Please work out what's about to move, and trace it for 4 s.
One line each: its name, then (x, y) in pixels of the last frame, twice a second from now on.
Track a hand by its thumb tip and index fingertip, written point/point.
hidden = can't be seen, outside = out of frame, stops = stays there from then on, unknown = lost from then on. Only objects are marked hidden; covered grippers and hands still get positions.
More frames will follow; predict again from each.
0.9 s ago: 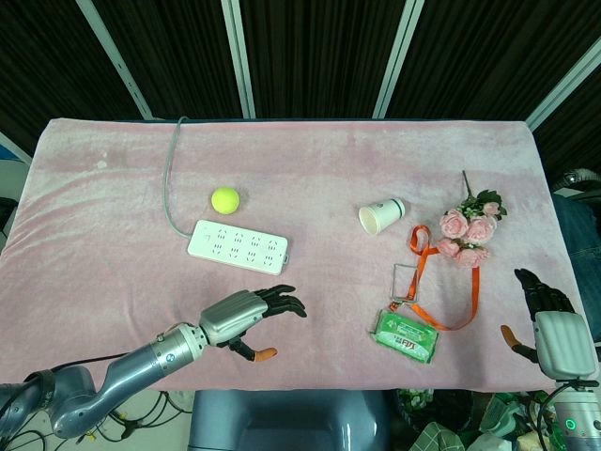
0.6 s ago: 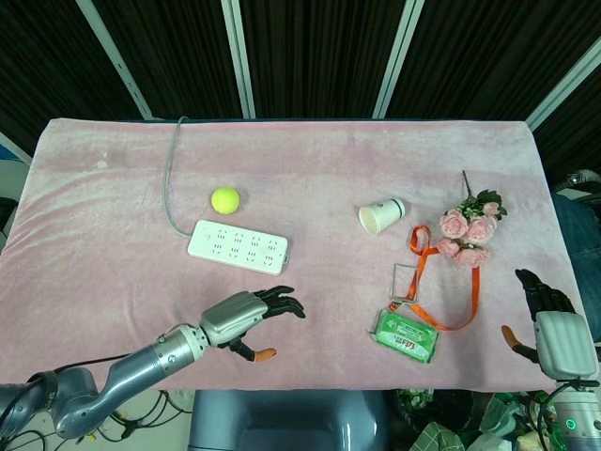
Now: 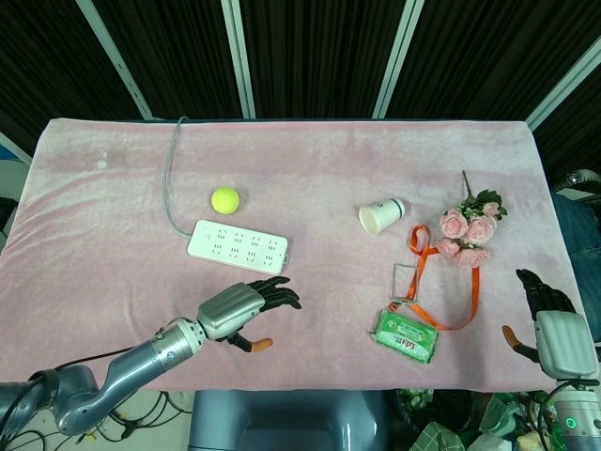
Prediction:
left robot hand: (271, 341)/(300, 307) (249, 303)/(276, 274) (190, 247)/(207, 227) (192, 250)/(208, 227) (192, 255)/(208, 233) (191, 258)/(207, 238) (189, 257)/(206, 239) (187, 246)/(203, 221) (115, 286)/(123, 238)

